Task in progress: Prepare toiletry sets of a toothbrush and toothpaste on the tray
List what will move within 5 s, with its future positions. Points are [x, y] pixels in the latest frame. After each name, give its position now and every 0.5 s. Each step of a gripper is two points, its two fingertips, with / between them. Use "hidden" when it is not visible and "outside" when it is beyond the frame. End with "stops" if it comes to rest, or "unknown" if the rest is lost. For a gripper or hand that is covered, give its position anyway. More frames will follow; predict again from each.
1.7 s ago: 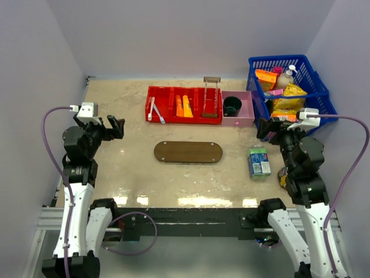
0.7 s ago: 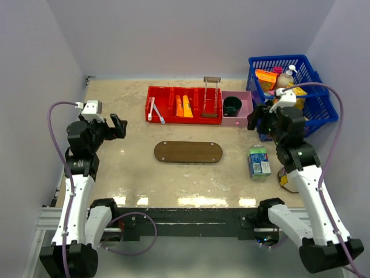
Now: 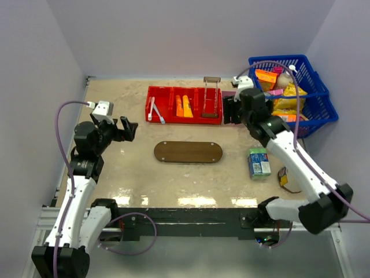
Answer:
dark green mug: [232, 106] [232, 106] [232, 106] [232, 106] [232, 106] [232, 106] [232, 106] [233, 106] [231, 102] [215, 102] [191, 121]
robot's right gripper: [224, 113]/[239, 110] [220, 104]/[232, 100] [221, 104]/[230, 99] [224, 105]/[231, 102] [225, 105]/[231, 102] [224, 107]/[230, 104] [225, 109]/[226, 109] [227, 109]/[227, 109] [226, 101]/[227, 101] [211, 101]/[211, 101] [187, 120]/[187, 119]

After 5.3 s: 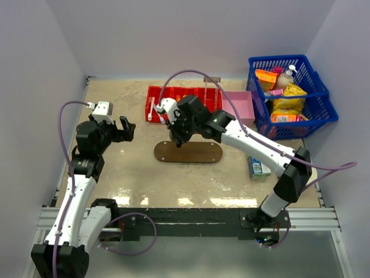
dark green mug: [179, 134] [172, 147] [170, 151] [168, 149] [165, 149] stops
robot's left gripper: [115, 122]/[135, 124] [114, 122]/[134, 124] [113, 122]/[133, 124] [110, 123]/[131, 124] stops
robot's right gripper: [174, 135]/[175, 135] [166, 150]/[167, 149] [164, 155]/[164, 154] [162, 152]/[162, 152] [158, 153]/[159, 153] [159, 154]/[159, 154] [159, 154]/[159, 154] [159, 154]/[159, 154] [159, 155]/[159, 154] [157, 154]/[158, 149] [155, 156]/[159, 145]

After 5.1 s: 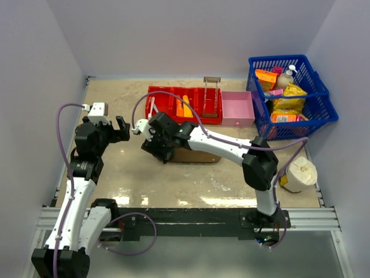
robot's left gripper: [108, 124]/[129, 124] [104, 124]/[126, 123] [102, 125]/[123, 122] [112, 100]/[132, 100] [110, 105]/[131, 106] stops
robot's right gripper: [155, 156]/[160, 144] [155, 150]/[162, 137] [194, 116]/[207, 109] [210, 106]/[221, 103] [201, 98]/[209, 97] [204, 99]/[211, 98] [204, 101]/[209, 100] [204, 99]/[208, 99] stops

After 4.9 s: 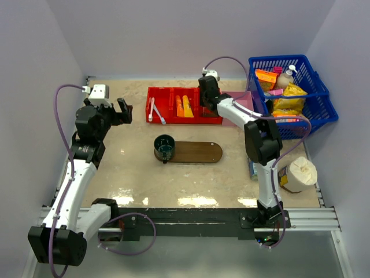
clear holder with wooden ends: [211, 98] [210, 95] [208, 93] [204, 111] [201, 124] [198, 136] [199, 138] [200, 140] [201, 142] [201, 143] [202, 146]
robot's left gripper: [110, 105]/[131, 106] [111, 105]/[132, 106] [118, 107]/[138, 109] [146, 110]/[162, 120] [173, 115]/[184, 129] [179, 113]/[190, 129] [182, 112]/[192, 128] [184, 114]/[193, 127] [188, 120]/[193, 129] [189, 121]/[192, 129] [188, 125]/[192, 132]
robot's right gripper: [205, 100]/[205, 100] [206, 95]/[206, 95] [204, 97]/[204, 97] [200, 116]/[201, 116] [197, 135]/[197, 135] [198, 140]/[198, 140] [197, 141]/[198, 141] [198, 144]/[198, 144] [198, 146]/[198, 146] [199, 146]/[199, 146] [199, 144]/[201, 143]

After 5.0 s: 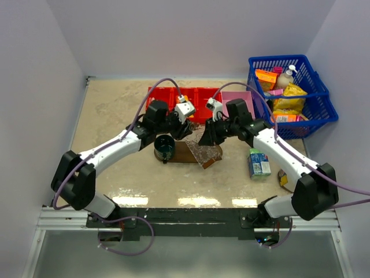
robot's left gripper: [188, 125]/[192, 132] [188, 130]/[192, 136] [186, 131]/[191, 136] [184, 132]/[189, 136] [182, 131]/[188, 135] [181, 132]/[187, 136] [182, 132]/[187, 136] [182, 132]/[188, 136] [181, 132]/[187, 135] [180, 133]/[186, 136] [181, 128]/[188, 132]
robot's right gripper: [199, 143]/[201, 142] [200, 146]/[205, 143] [202, 147]/[212, 142] [200, 145]/[212, 137] [195, 145]/[207, 139] [190, 148]/[202, 147] [193, 147]/[203, 148] [198, 146]/[207, 148] [199, 144]/[204, 145] [201, 143]/[204, 144] [203, 138]/[206, 139]

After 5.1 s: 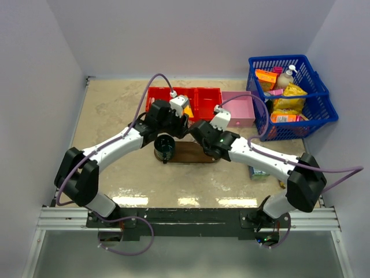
robot's left gripper: [182, 127]/[190, 131] [183, 127]/[194, 135] [179, 121]/[194, 132] [170, 113]/[187, 123] [168, 112]/[185, 121] [166, 109]/[184, 119] stops
robot's right gripper: [206, 136]/[208, 137] [206, 138]/[209, 138] [205, 138]/[208, 139] [211, 137]/[213, 138] [208, 139]/[210, 139] [208, 143]/[210, 143] [205, 146]/[207, 147] [205, 144]/[206, 144] [203, 145]/[204, 145] [205, 144]/[207, 145] [205, 144]/[210, 144]

